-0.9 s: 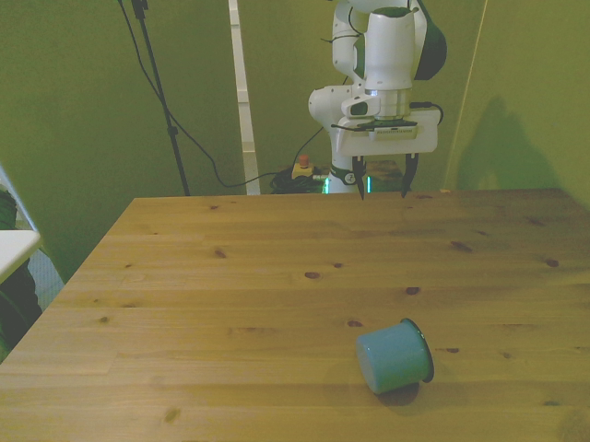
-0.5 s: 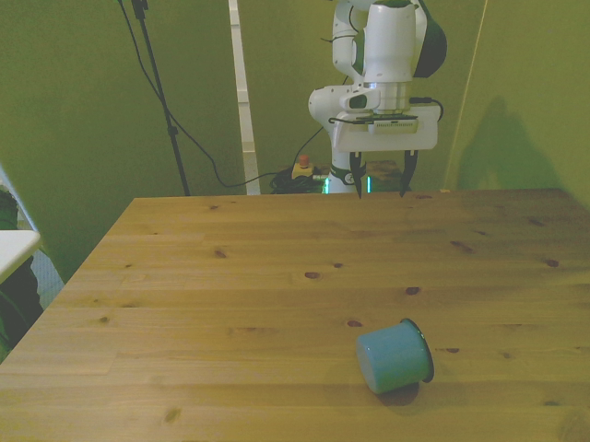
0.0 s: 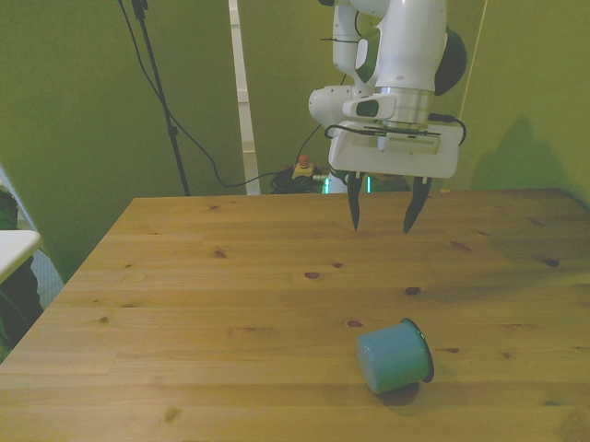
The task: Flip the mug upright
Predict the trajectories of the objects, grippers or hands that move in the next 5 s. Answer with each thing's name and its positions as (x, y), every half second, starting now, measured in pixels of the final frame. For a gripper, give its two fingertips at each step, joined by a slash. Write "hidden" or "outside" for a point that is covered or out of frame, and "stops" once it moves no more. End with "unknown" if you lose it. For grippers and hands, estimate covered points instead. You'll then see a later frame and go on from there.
blue enamel mug: (395, 357) (395, 357) (395, 357) (395, 357) (395, 357) (387, 359) (384, 360) (380, 359) (372, 357) (367, 351) (401, 305)
gripper: (355, 222)/(401, 225) (371, 242)/(422, 252) (382, 283)/(428, 305) (398, 295)/(438, 323) (393, 294)/(424, 331) (370, 299)/(400, 339) (351, 306)/(381, 347) (340, 309)/(370, 349) (346, 320)/(363, 344) (351, 329)/(357, 336) (380, 287)/(380, 287)

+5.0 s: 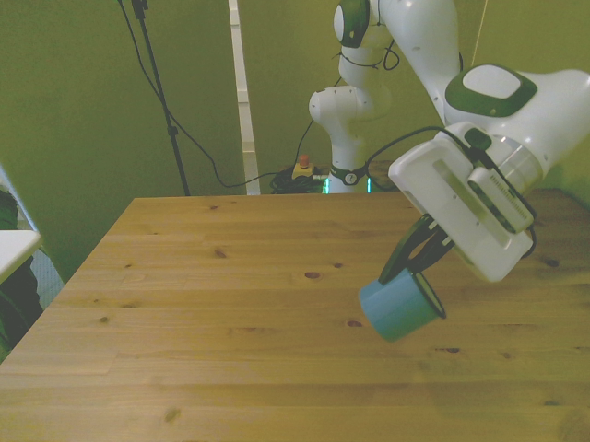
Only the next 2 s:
blue enamel mug: (401, 305) (407, 292) (430, 301) (424, 315) (421, 318)
gripper: (380, 287)/(380, 287) (383, 275)/(383, 275) (401, 294)/(401, 294) (397, 310)/(397, 310) (394, 313)/(394, 313)

